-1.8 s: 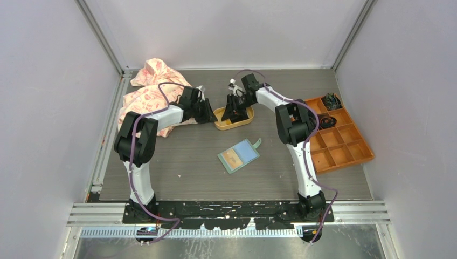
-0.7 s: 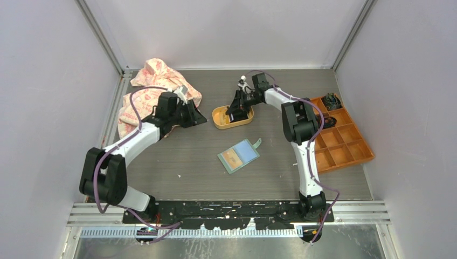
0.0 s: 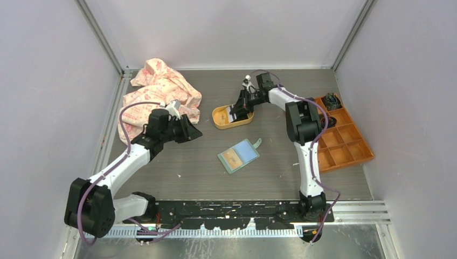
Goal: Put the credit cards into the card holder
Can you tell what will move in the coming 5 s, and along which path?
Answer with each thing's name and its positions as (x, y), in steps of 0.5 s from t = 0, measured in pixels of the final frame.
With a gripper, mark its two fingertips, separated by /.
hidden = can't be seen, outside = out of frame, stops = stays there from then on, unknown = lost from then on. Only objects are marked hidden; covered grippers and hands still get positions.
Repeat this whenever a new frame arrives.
white card with black stripe: (233, 114) (236, 108) (238, 122) (237, 143) (234, 150) (232, 153) (230, 156) (225, 161) (223, 165) (223, 165) (227, 162)
robot's left gripper: (196, 135)/(201, 134) (194, 133)/(203, 131) (208, 142)/(212, 146) (221, 157)/(225, 168) (229, 159)/(235, 172) (239, 155)/(242, 161) (236, 161)/(236, 161) (229, 169)/(229, 169) (227, 173)/(227, 174) (226, 173)/(227, 173) (227, 170)/(228, 170)
robot's right gripper: (230, 113)/(231, 114) (237, 108)/(237, 108) (239, 118)/(239, 118) (239, 146)/(239, 146) (237, 149)/(237, 149) (236, 151)/(236, 151) (239, 157)/(235, 143) (246, 153)/(245, 138) (249, 153)/(249, 139) (249, 158)/(247, 144) (250, 157)/(246, 145)

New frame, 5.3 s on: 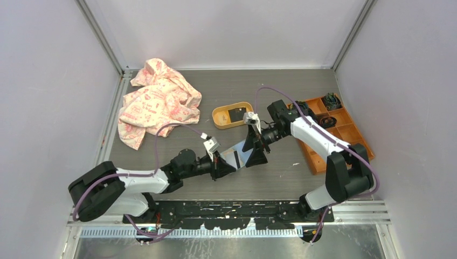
white card with black stripe: (232, 160) (238, 159) (238, 157) (243, 149) (244, 150) (243, 153) (243, 153) (243, 155) (243, 157) stops
robot's left gripper: (235, 168)/(236, 169) (240, 167)/(240, 168) (238, 162)/(241, 166) (212, 161)/(222, 162) (213, 169)/(222, 167) (220, 162)/(226, 161) (221, 154)/(225, 153) (222, 153)/(227, 152) (222, 156)/(227, 155) stops
robot's right gripper: (246, 164)/(242, 150) (239, 158)/(238, 152) (239, 153)/(239, 153) (244, 146)/(244, 146) (245, 146)/(245, 146) (244, 149)/(244, 149) (244, 149)/(244, 149) (245, 149)/(245, 149) (245, 154)/(245, 154) stops

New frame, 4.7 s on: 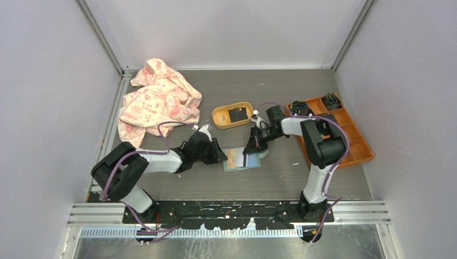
robot's left gripper: (223, 159)/(227, 158) (223, 158)/(226, 157) (225, 156)/(228, 156) (225, 156)/(228, 156) (215, 148)/(221, 148) (245, 160)/(249, 162) (251, 161)/(253, 163) (247, 161)/(249, 162) (243, 160)/(246, 162) (236, 159)/(239, 160) (228, 157)/(232, 158)

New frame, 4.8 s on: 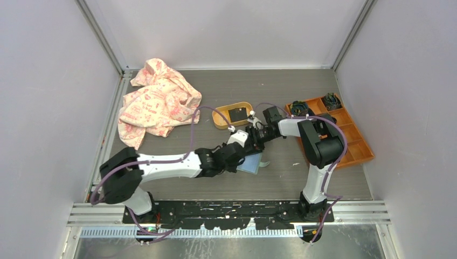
robot's left gripper: (232, 159)/(237, 161) (215, 159)/(220, 159) (218, 156)/(221, 156) (222, 155)/(223, 155) (225, 156)/(226, 156) (226, 158)/(227, 158) (228, 163)/(229, 162) (226, 163)/(227, 163) (227, 163)/(228, 162) (221, 160)/(223, 160) (200, 141)/(216, 143)
robot's right gripper: (239, 153)/(243, 155) (240, 152)/(245, 154) (246, 149)/(247, 149) (245, 154)/(245, 154) (246, 156)/(246, 156) (246, 156)/(246, 156) (244, 154)/(245, 154) (245, 153)/(246, 153) (243, 154)/(244, 154) (252, 136)/(255, 133) (254, 118)/(267, 105)

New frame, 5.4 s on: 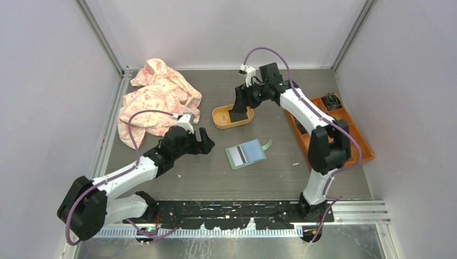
yellow oval tray: (233, 115) (233, 115) (233, 116) (233, 116) (232, 123) (229, 130) (229, 131) (230, 131) (233, 132) (236, 132) (238, 132)
black card: (238, 114) (238, 115) (238, 115) (238, 115) (237, 123) (234, 130) (234, 131) (235, 131) (238, 131) (240, 131) (242, 131)
robot's left gripper: (198, 142)/(214, 143) (201, 131)/(215, 129) (207, 119)/(218, 115) (214, 121)/(218, 119) (213, 122)/(215, 121) (206, 134)/(206, 133) (201, 134)/(202, 133) (206, 129)/(213, 127) (209, 135)/(214, 133) (215, 138)/(220, 137) (220, 140)/(224, 139)
robot's right gripper: (233, 111)/(243, 105) (228, 114)/(235, 113) (225, 116)/(231, 116) (222, 116)/(227, 117) (219, 119)/(223, 120) (227, 118)/(233, 116) (225, 135)/(231, 133) (231, 128)/(241, 124) (229, 132)/(241, 127) (231, 130)/(246, 127) (225, 134)/(235, 132)

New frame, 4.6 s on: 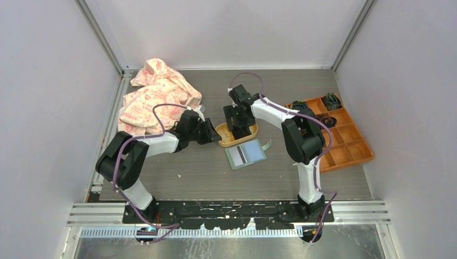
robot's right gripper: (230, 130)/(245, 127) (224, 135)/(233, 134) (242, 124)/(244, 123) (255, 123)/(255, 123) (252, 129)/(252, 129) (246, 132)/(246, 132) (242, 126)/(248, 125) (239, 133)/(249, 131) (239, 131)/(245, 131) (238, 128)/(242, 129) (235, 129)/(238, 130)

